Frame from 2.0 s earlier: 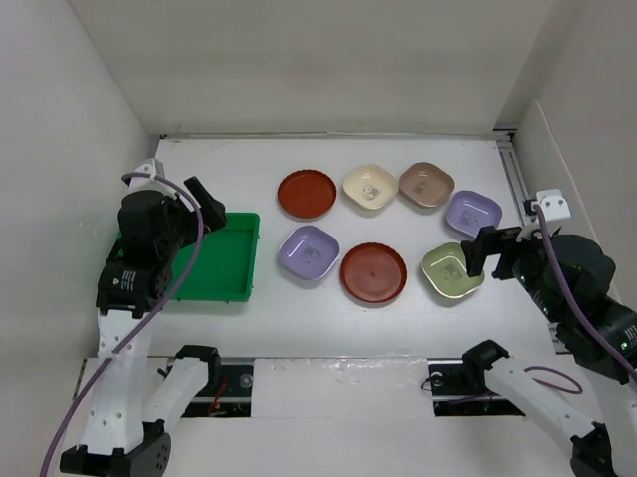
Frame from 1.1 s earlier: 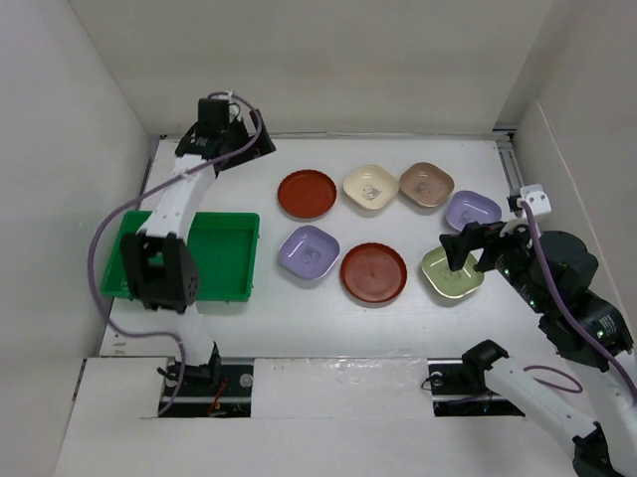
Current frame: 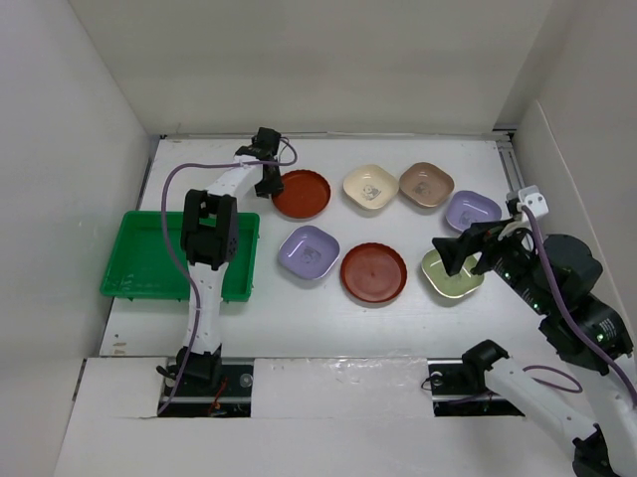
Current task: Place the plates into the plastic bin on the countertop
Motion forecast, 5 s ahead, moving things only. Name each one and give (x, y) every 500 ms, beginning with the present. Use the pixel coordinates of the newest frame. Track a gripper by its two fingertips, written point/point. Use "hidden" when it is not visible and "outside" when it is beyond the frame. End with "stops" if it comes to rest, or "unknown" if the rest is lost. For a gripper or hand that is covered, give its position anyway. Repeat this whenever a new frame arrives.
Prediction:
red round scalloped plate: (302, 194) (295, 179) (242, 173) (230, 214) (222, 243) (218, 255) stops
red round scalloped plate: (373, 272) (373, 272) (373, 272) (373, 272) (373, 272) (373, 272) (373, 272) (373, 272) (377, 251) (384, 217) (262, 194)
robot's left gripper: (270, 196)/(276, 195) (266, 179)/(267, 179) (211, 193)/(212, 192) (191, 254)/(191, 253) (182, 269)/(198, 233) (325, 221)/(363, 214) (328, 286)/(363, 276) (340, 293)/(360, 284) (353, 289)/(354, 289) (366, 246)/(367, 246) (232, 205)/(232, 204)
robot's right gripper: (434, 237)/(471, 223) (433, 238)/(470, 224) (430, 245)/(464, 227) (415, 263)/(443, 237) (420, 261)/(449, 235) (444, 247)/(481, 228) (459, 250)/(498, 232) (451, 257)/(487, 236) stops

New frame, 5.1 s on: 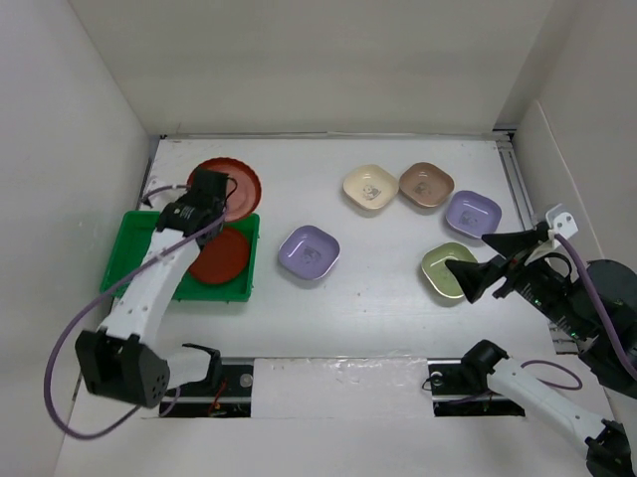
red round scalloped plate: (224, 190) (213, 236) (215, 243) (217, 252) stops
purple square plate: (309, 252) (309, 252) (309, 252) (309, 252) (309, 252) (312, 248) (278, 227) (223, 213) (213, 233) (214, 245) (214, 250)
robot's left gripper: (207, 219)/(207, 218) (193, 261)/(193, 260) (184, 276)/(200, 242) (294, 203)/(329, 192) (330, 238)/(360, 240) (345, 248)/(346, 248) (325, 201)/(326, 201) (245, 196)/(245, 196) (238, 226)/(239, 226) (260, 180)/(295, 168) (338, 206)/(367, 192)
robot's right gripper: (447, 258)/(482, 234) (439, 260)/(472, 234) (437, 260)/(469, 233) (430, 253)/(463, 229) (432, 251)/(466, 228) (433, 251)/(468, 229) (434, 251)/(468, 229) (435, 252)/(470, 229) (434, 254)/(468, 231) (433, 254)/(468, 231) (441, 251)/(477, 231)

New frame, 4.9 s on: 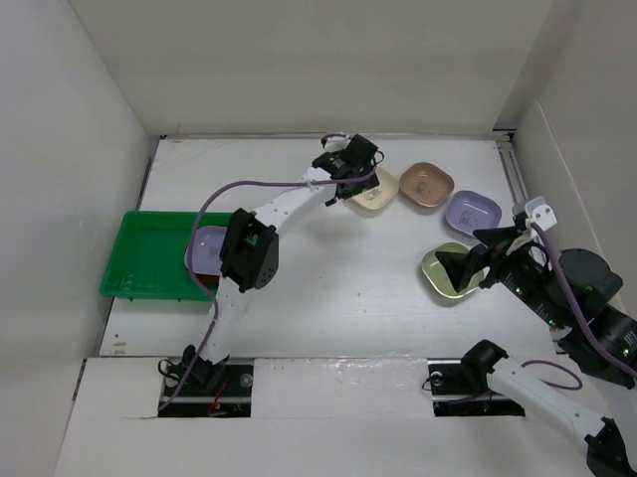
cream square plate: (370, 187) (370, 187) (362, 185) (253, 176) (229, 223) (216, 249) stops
green square plate: (453, 270) (453, 270) (453, 270) (453, 270) (453, 270) (453, 270) (453, 270) (453, 270) (444, 261) (328, 229) (210, 208)
robot's left gripper: (336, 197)/(367, 184) (349, 207)/(372, 192) (344, 199)/(345, 198) (237, 199)/(238, 198) (204, 256)/(204, 255) (199, 256)/(212, 221) (383, 206)/(420, 203) (404, 242)/(434, 246) (414, 256)/(415, 256) (294, 215)/(294, 215) (183, 235)/(184, 234)
robot's right gripper: (437, 250)/(473, 230) (448, 257)/(484, 236) (453, 261)/(489, 239) (447, 267)/(480, 244) (435, 272)/(466, 244) (435, 273)/(465, 244) (496, 248)/(536, 240) (522, 250)/(563, 249) (520, 251)/(561, 249) (500, 250)/(540, 245) (462, 246)/(501, 233)

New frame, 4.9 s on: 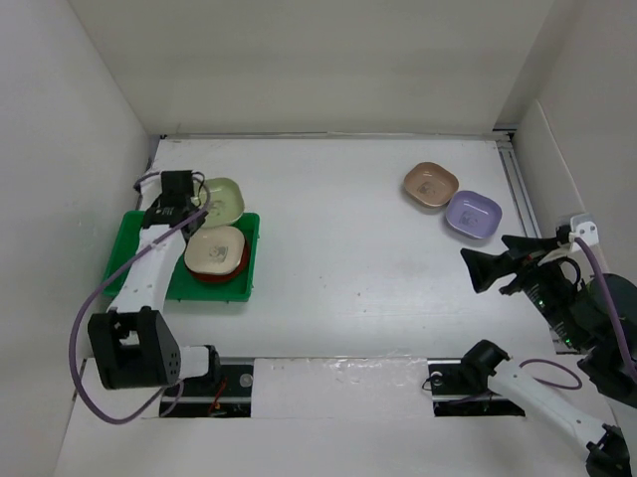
green square plate: (214, 204) (196, 224) (206, 235) (215, 247) stops
purple square plate: (473, 214) (473, 214) (473, 214) (473, 214) (473, 214) (473, 214) (473, 214) (476, 214) (421, 210) (376, 206) (302, 204)
robot's left gripper: (193, 223)/(193, 222) (176, 255)/(176, 254) (200, 267)/(200, 266) (197, 261)/(197, 223) (204, 230)/(224, 201) (294, 214)/(329, 205) (304, 218)/(339, 212) (303, 217)/(338, 211) (341, 191)/(375, 190) (361, 197)/(362, 197) (275, 194)/(277, 193)
robot's right gripper: (464, 247)/(503, 234) (459, 248)/(497, 233) (462, 253)/(499, 236) (456, 248)/(493, 233) (441, 209)/(475, 218) (482, 218)/(510, 235) (489, 231)/(497, 236) (496, 230)/(496, 230) (444, 214)/(444, 214) (409, 222)/(409, 222) (395, 205)/(427, 208)

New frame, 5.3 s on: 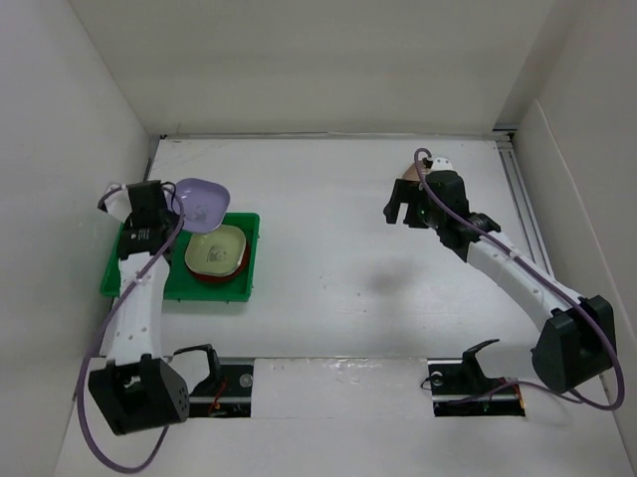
purple square plate: (199, 206) (209, 233) (215, 249) stops
brown square plate: (428, 183) (428, 183) (428, 183) (438, 189) (449, 196) (449, 196) (443, 196) (416, 190) (389, 188) (360, 188) (236, 200)
robot's left gripper: (172, 224)/(173, 222) (178, 259)/(184, 249) (174, 233)/(199, 204) (189, 227)/(218, 206) (194, 222)/(223, 202) (225, 211)/(256, 196) (279, 209)/(313, 203) (319, 196)/(354, 192) (340, 199)/(370, 196) (340, 191)/(342, 190) (196, 215)/(197, 213)
robot's right gripper: (386, 210)/(417, 212) (384, 207)/(414, 207) (409, 196)/(438, 201) (427, 184)/(453, 193) (440, 188)/(465, 199) (460, 196)/(487, 210) (469, 212)/(469, 212) (433, 197)/(433, 197) (403, 199)/(403, 199) (394, 196)/(421, 196) (404, 206)/(437, 207)

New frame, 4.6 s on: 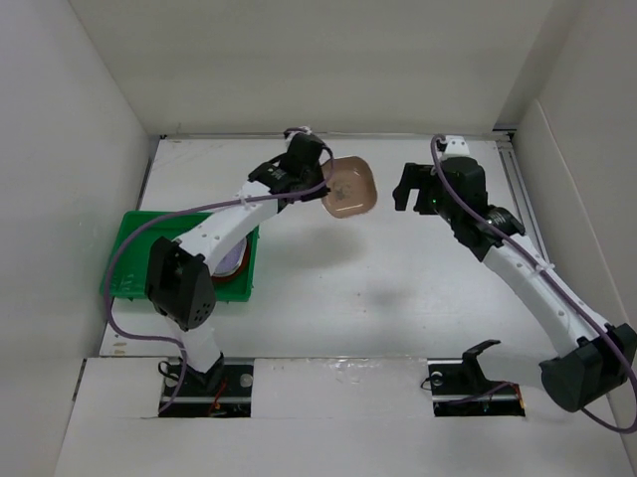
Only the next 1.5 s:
brown square plate: (347, 187) (202, 205) (215, 247) (214, 247)
robot's left gripper: (321, 189)/(323, 189) (185, 226)/(185, 225) (188, 265)/(201, 231) (156, 227)/(184, 198)
robot's right gripper: (396, 192)/(430, 193) (401, 210)/(433, 209) (393, 208)/(425, 204) (395, 218)/(432, 207)

